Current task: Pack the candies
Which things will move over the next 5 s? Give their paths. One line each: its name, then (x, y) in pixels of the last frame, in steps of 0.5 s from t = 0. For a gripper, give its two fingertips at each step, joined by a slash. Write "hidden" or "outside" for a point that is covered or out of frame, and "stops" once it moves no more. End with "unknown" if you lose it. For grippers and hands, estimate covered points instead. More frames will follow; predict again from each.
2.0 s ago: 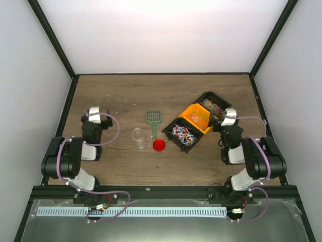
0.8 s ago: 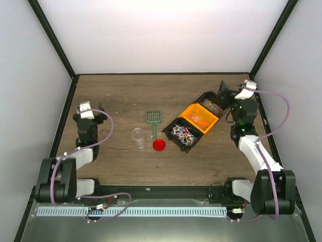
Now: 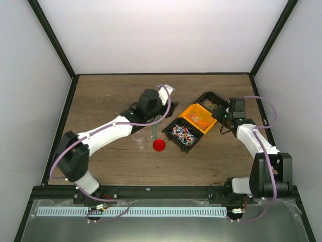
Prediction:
black and orange candy bins: (197, 121) (196, 121) (195, 121) (193, 119) (193, 119) (194, 120) (198, 118) (189, 105) (177, 101) (167, 98) (167, 98)
robot's left gripper: (168, 96)/(178, 102) (170, 102)/(183, 110) (169, 102)/(184, 112) (175, 99)/(187, 111) (182, 101)/(188, 112) (185, 103)/(189, 110) (186, 106)/(188, 110) (176, 100)/(178, 102) (162, 100)/(165, 101) (153, 101)/(157, 101) (147, 96)/(164, 97)
robot's right gripper: (213, 111)/(222, 117) (210, 120)/(214, 123) (210, 116)/(211, 116) (201, 104)/(211, 105) (203, 93)/(214, 94) (204, 90)/(215, 90) (204, 90)/(215, 90) (201, 94)/(211, 95) (196, 101)/(205, 103) (181, 116)/(191, 116) (162, 132)/(173, 130)

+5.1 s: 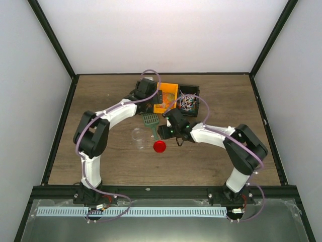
green slotted scoop: (152, 124) (152, 124) (152, 124) (152, 124) (152, 124) (153, 124) (153, 124) (152, 124) (158, 127) (163, 131) (166, 133)
robot's left gripper: (144, 94)/(161, 94) (126, 97)/(142, 95) (126, 100)/(143, 98) (127, 98)/(144, 97) (127, 100)/(143, 99) (127, 100)/(143, 99) (124, 100)/(141, 99) (121, 102)/(138, 100) (123, 103)/(139, 101) (125, 103)/(141, 102) (126, 104)/(142, 103)
robot's right gripper: (158, 132)/(168, 129) (152, 135)/(159, 132) (157, 134)/(160, 133) (156, 131)/(162, 129) (157, 134)/(160, 133) (162, 133)/(162, 133) (156, 131)/(161, 129) (153, 126)/(155, 126) (162, 132)/(165, 131) (170, 139)/(175, 138) (159, 134)/(174, 126)

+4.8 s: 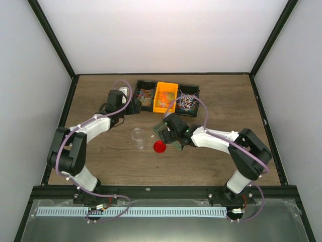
green slotted scoop: (167, 134) (166, 133) (166, 129) (168, 124) (175, 119) (174, 136) (175, 138) (176, 137) (178, 137) stops
robot's left gripper: (126, 104)/(142, 103) (126, 103)/(142, 102) (126, 103)/(142, 103) (134, 99)/(148, 101) (140, 96)/(153, 99) (140, 96)/(153, 99) (140, 96)/(153, 99) (140, 96)/(153, 99) (139, 96)/(152, 99) (137, 94)/(151, 97) (151, 98)/(166, 104)
robot's right gripper: (161, 135)/(176, 128) (160, 135)/(174, 127) (161, 135)/(173, 127) (161, 126)/(174, 118) (171, 119)/(176, 118) (173, 131)/(173, 142) (175, 132)/(175, 147) (176, 130)/(174, 147) (185, 134)/(183, 151) (187, 133)/(187, 144) (199, 117)/(206, 120)

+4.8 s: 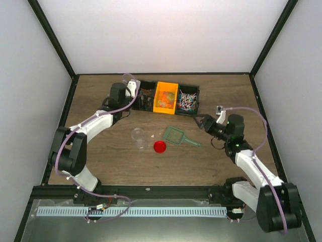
robot's left gripper: (139, 94)/(153, 98) (163, 105)/(166, 107) (173, 127)/(180, 132) (172, 130)/(179, 134) (172, 129)/(179, 134) stops
robot's right gripper: (193, 116)/(201, 121) (197, 129)/(203, 131) (193, 136)/(200, 139) (191, 141)/(197, 144) (187, 141)/(191, 144) (186, 143)/(188, 144) (184, 143)/(186, 145) (184, 138)/(185, 140) stops

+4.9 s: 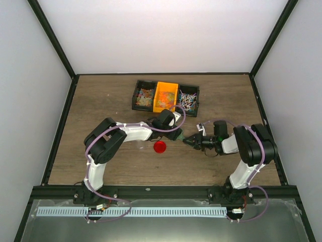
black and orange candy bins: (166, 98) (166, 98) (166, 98) (166, 98) (166, 98) (166, 99) (164, 103) (163, 105) stops
green slotted scoop: (178, 136) (181, 129) (186, 120) (190, 112) (190, 108) (190, 109) (190, 109) (188, 111) (181, 110) (174, 109) (175, 107)
robot's left gripper: (172, 128)/(180, 133) (166, 121)/(181, 129) (154, 104)/(171, 110) (130, 87)/(140, 88) (134, 85)/(142, 86) (136, 92)/(137, 92) (134, 98)/(135, 98) (124, 98)/(139, 99) (141, 94)/(156, 97) (160, 98)/(166, 102) (165, 104)/(165, 104)
robot's right gripper: (183, 141)/(184, 141) (185, 137)/(185, 137) (189, 127)/(190, 128) (196, 117)/(196, 118) (192, 116)/(193, 117) (192, 115)/(192, 116) (193, 114)/(193, 115) (191, 118)/(192, 119) (186, 121)/(186, 122) (182, 118)/(182, 118) (181, 119)/(182, 120)

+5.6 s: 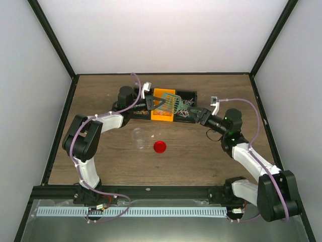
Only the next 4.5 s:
green slotted scoop: (176, 105) (176, 101) (176, 101) (176, 101) (175, 102) (188, 97) (190, 103) (189, 108) stops
robot's left gripper: (165, 101)/(165, 101) (165, 97)/(165, 97) (166, 99)/(166, 98) (166, 99)/(166, 99) (165, 100)/(167, 99) (152, 88)/(155, 87) (143, 78)/(150, 86) (139, 80)/(145, 89) (137, 81)/(143, 90) (136, 88)/(141, 96)
robot's right gripper: (188, 108)/(192, 110) (187, 105)/(189, 106) (186, 102)/(188, 103) (187, 103)/(188, 103) (186, 103)/(186, 103) (201, 98)/(201, 99) (202, 104)/(202, 104) (200, 108)/(200, 109) (199, 108)/(199, 109) (198, 111)/(199, 112)

